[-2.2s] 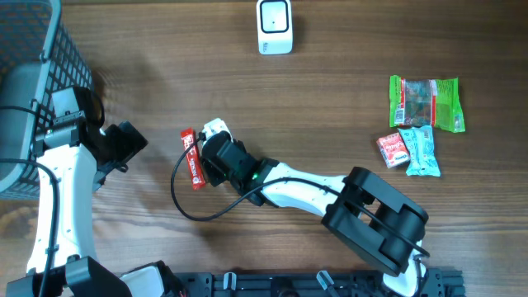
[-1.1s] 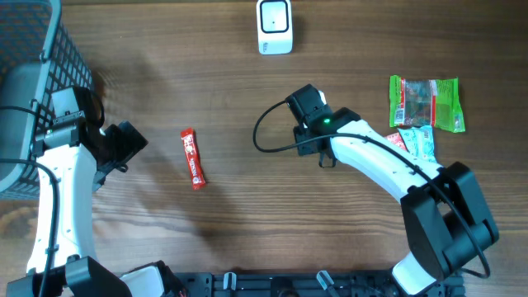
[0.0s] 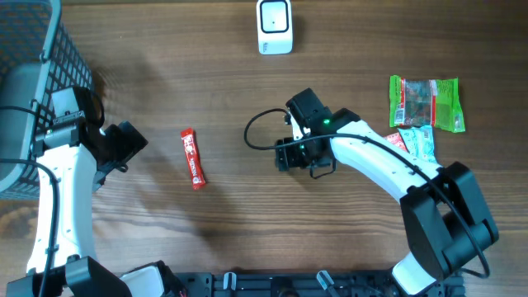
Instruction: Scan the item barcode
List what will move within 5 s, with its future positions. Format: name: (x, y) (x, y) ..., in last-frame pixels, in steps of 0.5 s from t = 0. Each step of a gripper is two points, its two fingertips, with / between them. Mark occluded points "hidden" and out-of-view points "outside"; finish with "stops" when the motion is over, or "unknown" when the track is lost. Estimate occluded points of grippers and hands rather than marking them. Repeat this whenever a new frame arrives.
right gripper: (282, 165)/(287, 148) (264, 155)/(267, 139) (273, 148)/(275, 134) (302, 148)/(307, 135) (301, 150)/(310, 139) (297, 149)/(310, 144) (299, 150)/(311, 145) (299, 150)/(312, 145) (301, 152)/(311, 143) (303, 152)/(311, 141) (305, 150)/(313, 140)

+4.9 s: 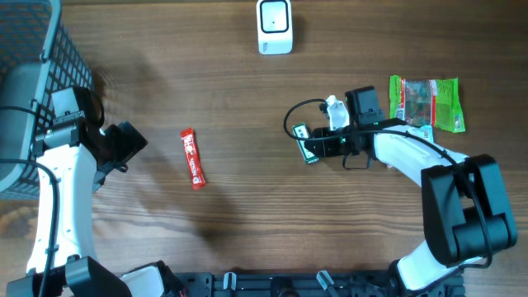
small green and white box: (305, 144) (303, 144) hidden hidden (304, 133) (293, 83) (270, 26) (270, 17) (279, 22) (314, 71) (356, 132)
right gripper: (307, 149)/(314, 139) (298, 152)/(310, 147) (297, 154)/(309, 149) (297, 156)/(309, 151) (300, 143)/(311, 137) (290, 94)/(300, 87) (266, 37)/(273, 29) (267, 20)/(272, 13) (276, 28)/(282, 22) (309, 73)/(319, 70) (349, 127)/(364, 127)

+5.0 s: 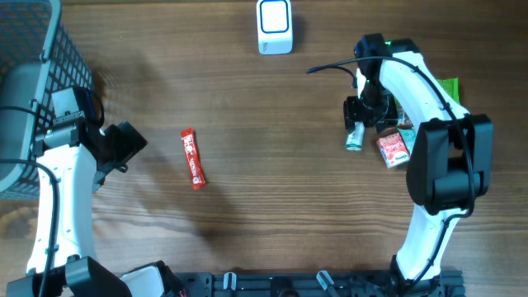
red stick sachet: (193, 158) (193, 158) (193, 158) (193, 158) (216, 151) (254, 138) (291, 126) (311, 126) (310, 134) (316, 132) (318, 133)
right gripper: (349, 127)/(364, 127) (315, 126)/(326, 118) (281, 124)/(288, 109) (218, 158)/(227, 150) (214, 168)/(224, 163) (255, 154)/(262, 150) (294, 145)/(300, 142) (313, 148)/(323, 139) (312, 153)/(326, 137) (317, 152)/(326, 145) (318, 152)/(325, 149)

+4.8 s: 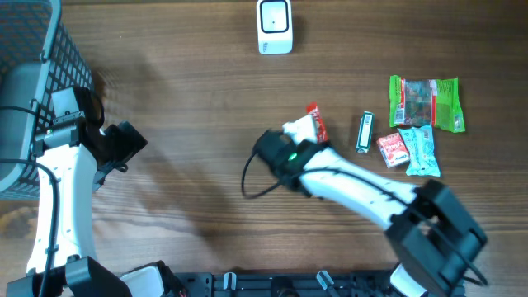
red stick sachet: (319, 131) (315, 137) (311, 142) (307, 147) (303, 147) (304, 149) (309, 153) hidden (297, 141) (267, 166) (244, 109)
right gripper: (319, 152)/(327, 149) (316, 153)/(323, 150) (312, 154)/(318, 150) (308, 155)/(314, 151) (303, 160)/(310, 155) (303, 162)/(310, 158) (309, 165)/(316, 162) (299, 172)/(305, 168) (305, 166)/(311, 162) (291, 188)/(295, 184) (259, 125)/(262, 120)

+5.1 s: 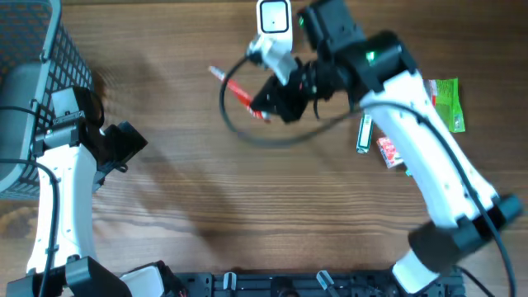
red stick sachet: (239, 93) (250, 21) (273, 26) (275, 22) (279, 18) (289, 26) (317, 65) (394, 74) (384, 101) (375, 127) (375, 127)
right gripper: (252, 108)/(255, 103) (254, 33)/(255, 28) (277, 39)/(279, 35) (281, 34)/(282, 30) (285, 29)/(286, 25) (294, 36)/(295, 32) (326, 84)/(327, 79) (394, 88)/(396, 84) (384, 117)/(388, 105) (374, 145)/(380, 126) (373, 146)/(380, 125)

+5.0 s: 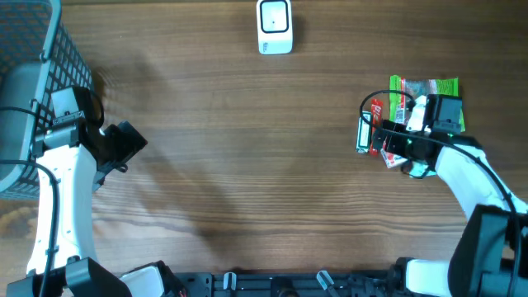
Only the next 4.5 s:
left gripper: (127, 123)/(146, 143) (127, 123)/(146, 143) (127, 123)/(146, 143) (127, 123)/(146, 143) (127, 123)/(146, 143) (127, 123)/(146, 143) (82, 171)/(118, 153) (63, 184)/(112, 163) (77, 169)/(129, 167) (124, 163)/(166, 154)
right gripper: (373, 146)/(380, 125) (412, 147)/(410, 103) (410, 135)/(466, 137) (376, 149)/(421, 147) (363, 156)/(410, 147) stops

